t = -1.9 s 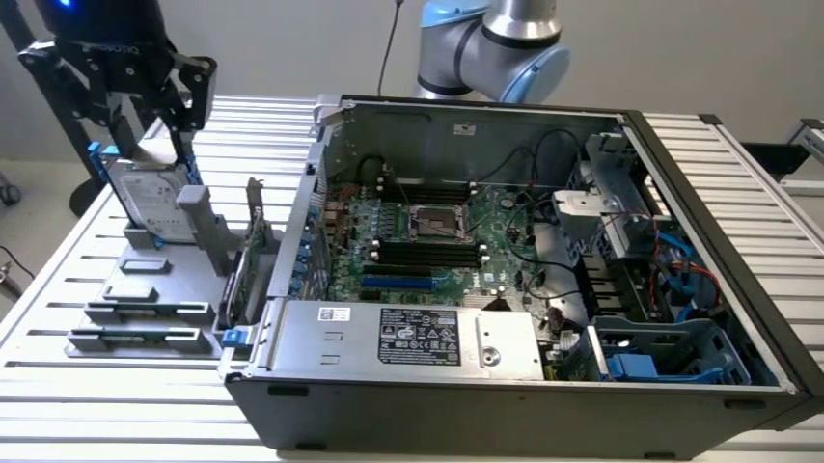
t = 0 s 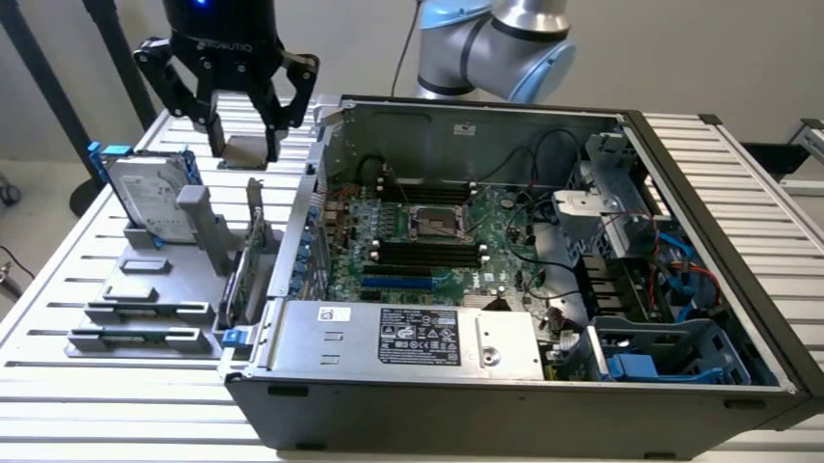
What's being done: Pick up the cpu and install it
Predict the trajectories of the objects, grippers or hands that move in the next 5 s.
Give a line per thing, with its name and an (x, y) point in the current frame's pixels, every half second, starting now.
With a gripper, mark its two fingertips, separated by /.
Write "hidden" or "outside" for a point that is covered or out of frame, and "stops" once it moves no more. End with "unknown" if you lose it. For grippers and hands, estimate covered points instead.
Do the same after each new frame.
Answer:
silver CPU chip: (245, 153) (269, 153) (292, 153) (316, 153) (337, 150) (358, 147) (379, 144) (397, 143) (411, 144) (423, 145) (432, 146)
gripper: (273, 157)/(225, 153) (296, 157)/(249, 153) (320, 158)/(273, 154) (343, 158)/(297, 154) (367, 156)/(321, 152) (387, 152)/(343, 148) (404, 149)/(361, 145) (419, 148)/(378, 144) (432, 148)/(393, 145) (442, 150)/(405, 147) (451, 151)/(414, 148)

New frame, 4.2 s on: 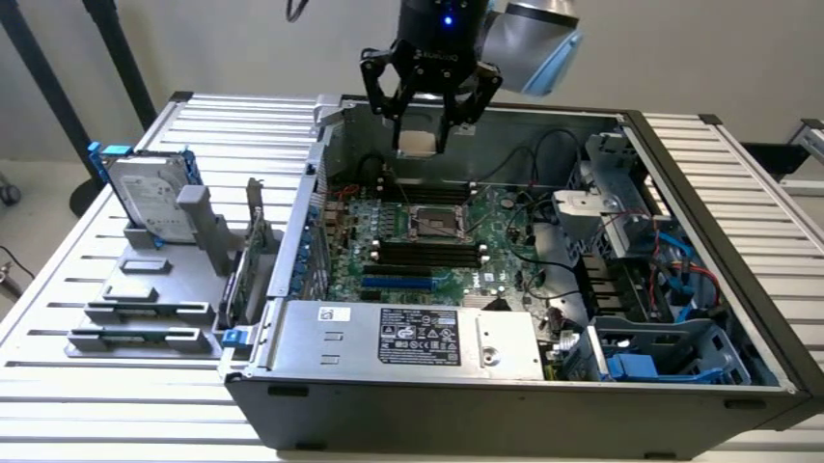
silver CPU chip: (417, 144) (427, 145) (436, 147) (440, 151) (440, 156) (442, 162) (446, 167) stops
gripper: (436, 149)/(398, 146) (446, 150)/(408, 147) (454, 152)/(417, 149) (458, 155)/(422, 152) (457, 161)/(422, 158) (458, 167)/(424, 164) (463, 173)/(429, 170) stops

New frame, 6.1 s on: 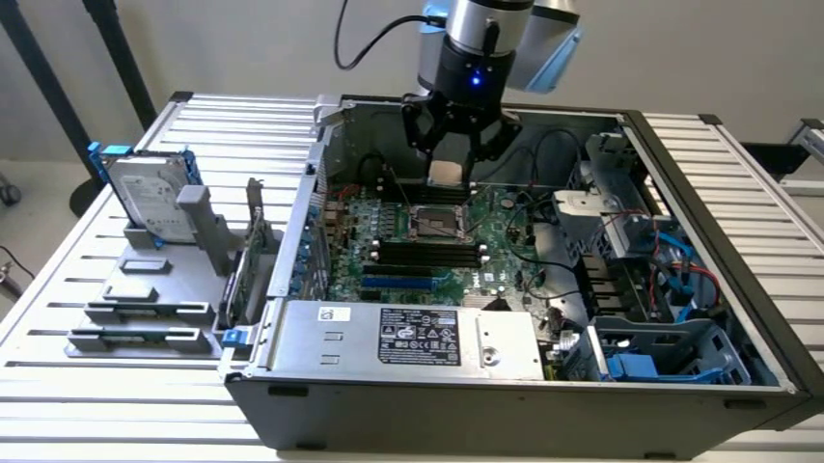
gripper: (462, 179)/(428, 174) (462, 180)/(428, 173) (462, 182)/(429, 172) (462, 183)/(430, 172) (462, 184)/(431, 171) (462, 186)/(432, 172) (461, 188)/(434, 172) (461, 191)/(435, 173) (460, 193)/(437, 174) stops

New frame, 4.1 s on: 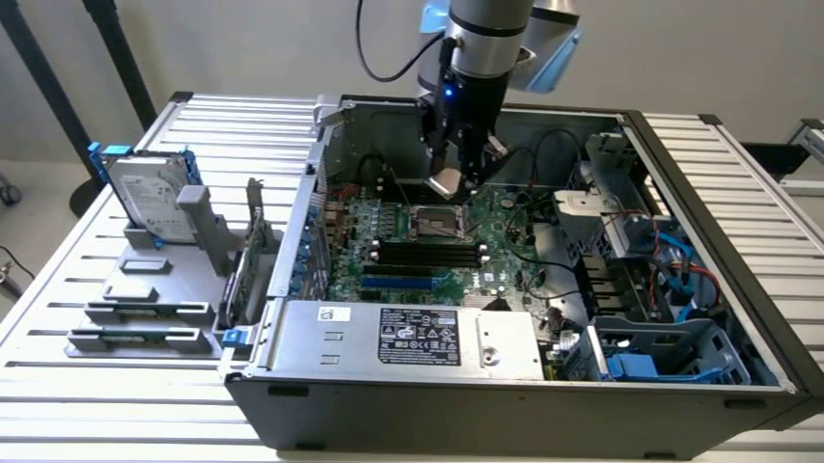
silver CPU chip: (447, 183) (447, 185) (447, 188) (447, 191) (447, 194) (447, 196) (448, 199) (449, 201) (444, 203) (440, 205) (438, 207)
gripper: (460, 193)/(437, 175) (460, 196)/(439, 176) (459, 199)/(441, 178) (458, 203)/(442, 181) (458, 206)/(444, 183) (457, 209)/(446, 186) (456, 212)/(448, 189) (455, 215)/(449, 191) (449, 216)/(444, 192) (443, 216)/(440, 193) (442, 219)/(440, 195)

